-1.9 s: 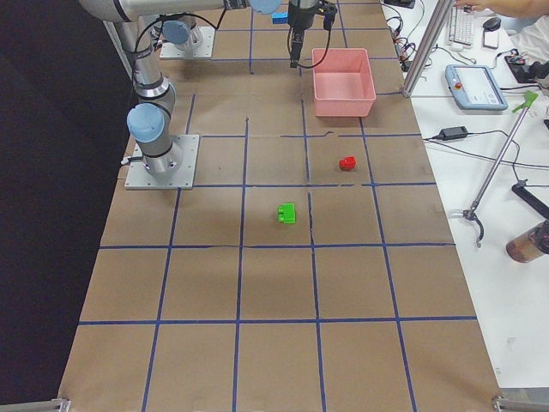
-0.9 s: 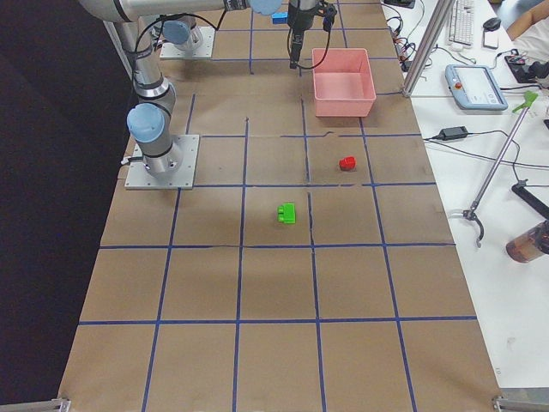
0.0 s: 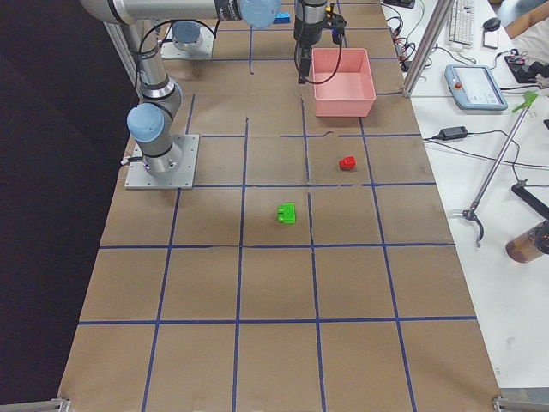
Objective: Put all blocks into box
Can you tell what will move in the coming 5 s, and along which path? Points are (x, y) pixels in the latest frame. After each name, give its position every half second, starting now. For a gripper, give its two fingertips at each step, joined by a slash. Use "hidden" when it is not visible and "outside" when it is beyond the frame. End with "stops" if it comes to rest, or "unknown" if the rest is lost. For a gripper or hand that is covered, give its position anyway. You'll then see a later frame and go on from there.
green block: (287, 213) (287, 213) (287, 213) (287, 213) (287, 213) (287, 213) (287, 213) (287, 213) (287, 214) (294, 203) (310, 182)
blue block: (280, 18) (280, 18) (280, 18) (280, 18) (281, 17) (284, 14) (290, 14) (312, 22) (334, 31) (342, 47) (337, 71)
right gripper: (302, 83)/(303, 76) (303, 123)/(303, 115) (304, 162)/(303, 153) (302, 196)/(302, 187) (296, 212)/(295, 202) (293, 220)/(292, 207) (291, 226)/(290, 211) (290, 225)/(290, 211) (290, 224)/(290, 211) (299, 213)/(299, 201) (316, 191)/(316, 179)
left gripper: outside outside outside (285, 18)/(286, 12) (285, 21)/(285, 15) (287, 18)/(287, 12) (294, 17)/(294, 11) (317, 25)/(314, 19) (340, 34)/(335, 27) (349, 45)/(343, 37) (346, 60)/(337, 51)

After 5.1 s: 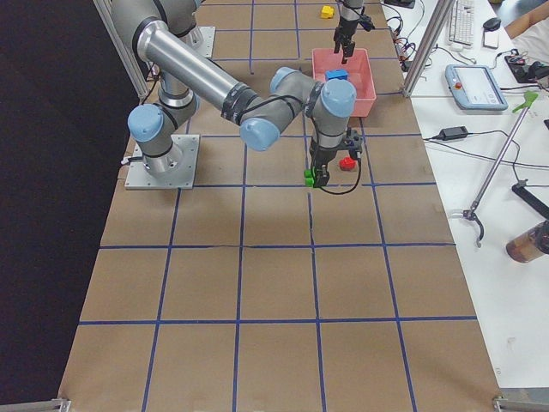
green block: (313, 178) (326, 134) (339, 90) (339, 85) (338, 83) (337, 87) (335, 90) (335, 90) (335, 90) (335, 90) hidden
yellow block: (327, 12) hidden hidden hidden (327, 12) hidden hidden hidden hidden (340, 9) (352, 22)
right gripper: (319, 186)/(319, 175) (330, 141)/(331, 131) (342, 96)/(343, 87) (342, 91)/(343, 82) (341, 86)/(343, 78) (341, 78)/(343, 71) (343, 76)/(345, 69) (352, 95)/(355, 88) (360, 114)/(365, 107) (364, 134)/(370, 126) (362, 153)/(369, 146)
left gripper: (345, 63)/(336, 53) outside outside outside outside outside outside outside outside (336, 15)/(338, 8) (350, 29)/(350, 20)

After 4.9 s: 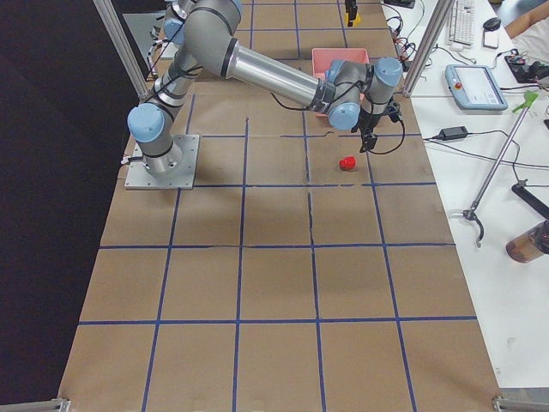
red block: (347, 163) (347, 163) (347, 163) (348, 163) (349, 154) (350, 123) (351, 92) (348, 79) (342, 82) stops
yellow block: (353, 18) (348, 48) (345, 71) (346, 81) (347, 88) stops
right gripper: (363, 152)/(370, 144) (358, 162)/(364, 154) (355, 169)/(359, 160) (352, 167)/(356, 159) (351, 157)/(354, 151) (351, 126)/(354, 119) (352, 94)/(354, 88) (349, 81)/(350, 75) (344, 82)/(345, 76) stops
left gripper: (350, 25)/(351, 16) (347, 54)/(345, 45) (342, 66)/(339, 57) (330, 37)/(329, 30) (322, 16)/(323, 10) outside outside outside outside outside outside

